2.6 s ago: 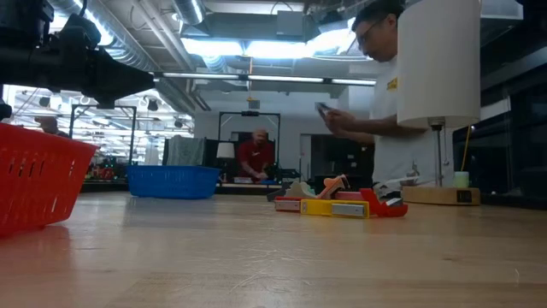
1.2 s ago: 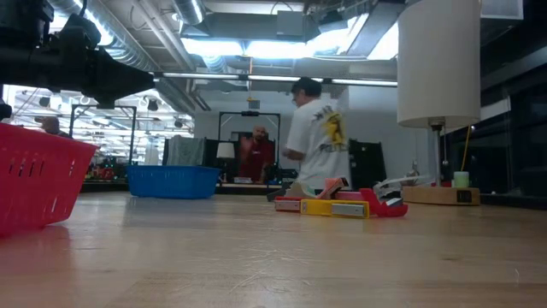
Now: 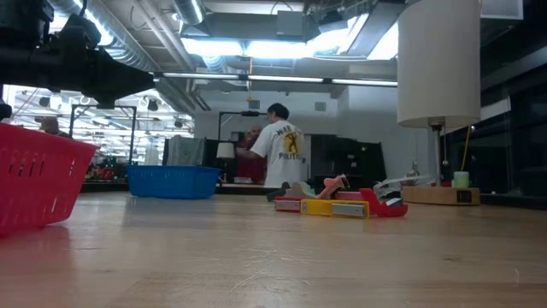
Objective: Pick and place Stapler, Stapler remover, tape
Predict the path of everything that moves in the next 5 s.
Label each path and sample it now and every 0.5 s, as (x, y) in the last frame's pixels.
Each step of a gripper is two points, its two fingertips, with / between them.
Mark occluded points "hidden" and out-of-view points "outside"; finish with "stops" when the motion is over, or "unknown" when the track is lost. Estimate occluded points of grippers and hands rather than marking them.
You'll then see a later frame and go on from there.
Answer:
robot's right gripper: outside outside outside outside outside outside outside/(530, 94) (384, 91)/(365, 98) (362, 155)/(344, 153) (355, 192)/(343, 189) (354, 204)/(352, 203)

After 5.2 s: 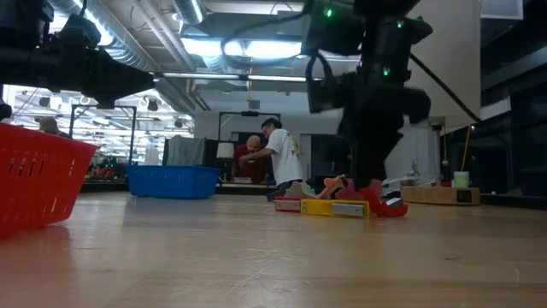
pink tape roll: (359, 193) (385, 130) (453, 73) (532, 43) hidden hidden hidden hidden hidden hidden hidden
robot's right gripper: (358, 189)/(357, 189) (375, 113)/(374, 115) (443, 56)/(442, 62) outside outside outside outside outside outside outside outside

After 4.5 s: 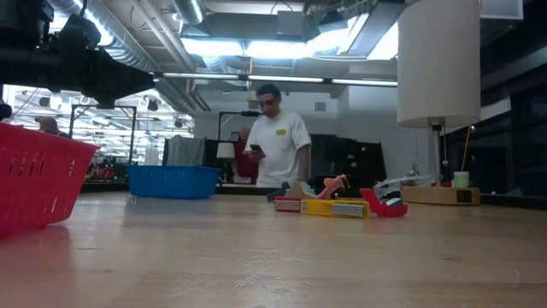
robot's left gripper: (152, 85)/(150, 80) (152, 85)/(150, 80) (152, 85)/(150, 80) (152, 85)/(150, 80) (152, 85)/(150, 80) (152, 85)/(150, 80) (152, 85)/(150, 80) (152, 82)/(151, 76) (153, 74)/(149, 63) (141, 98)/(141, 93) (125, 131)/(125, 131)
robot's right gripper: outside outside outside outside (525, 79)/(501, 107) (375, 87)/(368, 105) (271, 19)/(271, 35) (259, 9)/(266, 22) (261, 16)/(268, 28) (263, 21)/(271, 32) (264, 25)/(273, 36)

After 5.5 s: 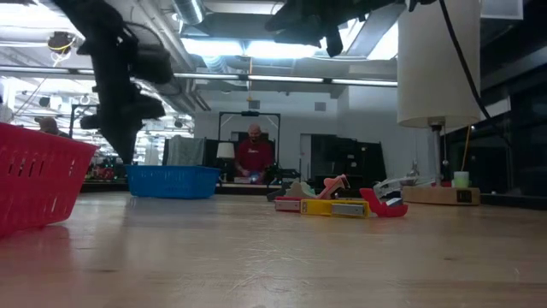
blue plastic basket: (173, 181) (186, 181) (206, 182) (226, 183) (233, 183) stops
robot's left gripper: (125, 162)/(125, 162) (144, 181)/(144, 181) (195, 164)/(195, 164) (199, 110)/(200, 109) (182, 72)/(182, 72) (165, 77)/(165, 77) (156, 64)/(156, 64) (155, 82)/(155, 82) (149, 86)/(149, 86) (142, 78)/(142, 78) (142, 83)/(142, 83)
robot's right gripper: (265, 30)/(274, 41) (264, 36)/(272, 46) (267, 45)/(275, 53) (271, 51)/(279, 60) (270, 49)/(278, 59) (270, 49)/(278, 59) (270, 51)/(278, 60) (272, 56)/(280, 66) (278, 75)/(285, 84) (288, 91)/(295, 99) (308, 113)/(314, 119)

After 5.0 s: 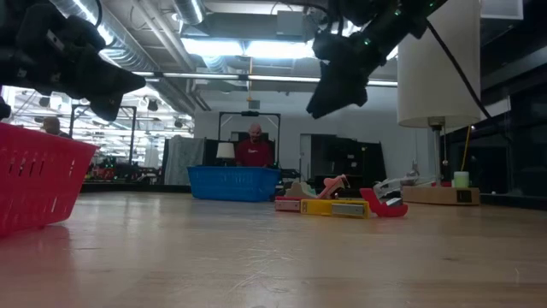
robot's right gripper: (308, 113)/(314, 119) (317, 121)/(321, 125) (321, 124)/(325, 127) (321, 123)/(321, 125) (310, 113)/(307, 113) (310, 113)/(307, 113) (309, 107)/(306, 111) (310, 110)/(307, 115) (297, 138)/(296, 140) (298, 163)/(297, 162) (285, 190)/(285, 187)

